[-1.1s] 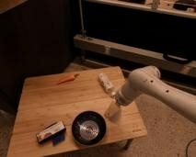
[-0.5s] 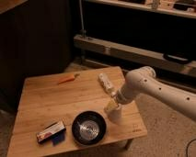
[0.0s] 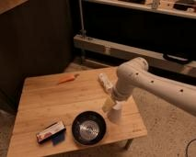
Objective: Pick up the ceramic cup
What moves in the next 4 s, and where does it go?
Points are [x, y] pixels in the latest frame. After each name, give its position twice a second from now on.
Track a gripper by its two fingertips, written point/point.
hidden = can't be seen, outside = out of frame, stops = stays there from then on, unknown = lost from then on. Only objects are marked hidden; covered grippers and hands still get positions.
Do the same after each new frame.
white ceramic cup: [115, 113] [115, 113] [113, 113] [113, 113] [112, 113] [111, 114] [110, 114] [116, 113] [126, 107]
robot's right gripper: [122, 101]/[105, 111] [119, 106]/[101, 116] [122, 107]/[104, 116] [122, 107]/[104, 115] [120, 105]/[102, 113] [114, 107]/[106, 111] [110, 109]/[109, 110] [116, 107]/[115, 108] [128, 101]/[126, 102]

